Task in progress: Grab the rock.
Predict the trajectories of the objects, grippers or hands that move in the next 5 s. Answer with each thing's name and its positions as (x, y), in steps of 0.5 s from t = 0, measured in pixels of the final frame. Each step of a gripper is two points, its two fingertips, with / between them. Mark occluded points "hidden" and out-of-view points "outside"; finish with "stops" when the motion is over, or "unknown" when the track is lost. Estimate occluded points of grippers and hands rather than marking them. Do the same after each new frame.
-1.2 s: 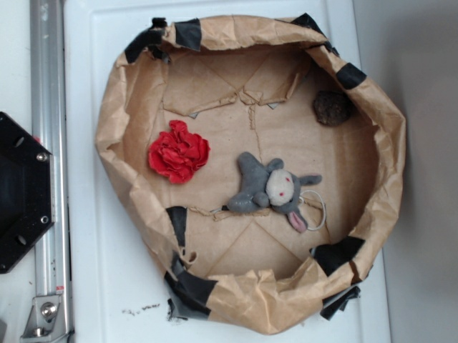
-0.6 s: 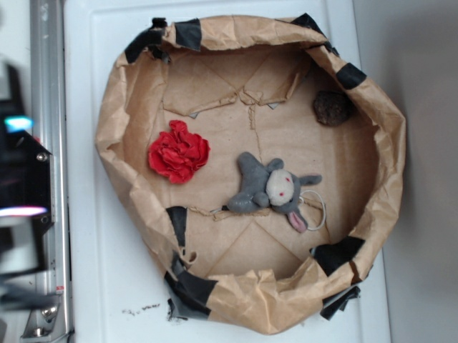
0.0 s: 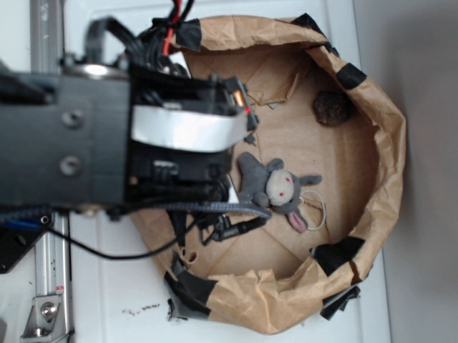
dark brown rock: (332, 108) (332, 108) (332, 108) (332, 108) (332, 108) (330, 108) (331, 108) (338, 107) (336, 111) (328, 120) (323, 125)
gray plush bunny keychain: (272, 190) (272, 190) (272, 190) (272, 190) (272, 190) (267, 189) (263, 187) stops
robot's right gripper: (185, 88)/(221, 172) (186, 87)/(222, 171) (254, 78)/(296, 147) (282, 71)/(320, 128) (289, 61)/(320, 121) (282, 62)/(301, 122) (292, 48)/(315, 103) (308, 52)/(329, 102) (325, 76)/(339, 130) (323, 94)/(333, 145) (320, 86)/(329, 151)

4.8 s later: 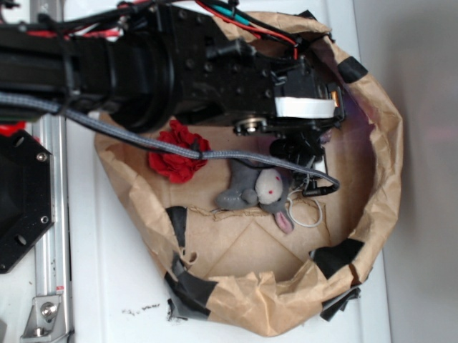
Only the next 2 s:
gray plush bunny keychain: (261, 189) (261, 189) (261, 189) (254, 188) (246, 188)
robot's right gripper: (320, 89)/(329, 152) (319, 85)/(328, 149) (327, 92)/(335, 153) (330, 97)/(337, 148) (294, 100)/(314, 161)

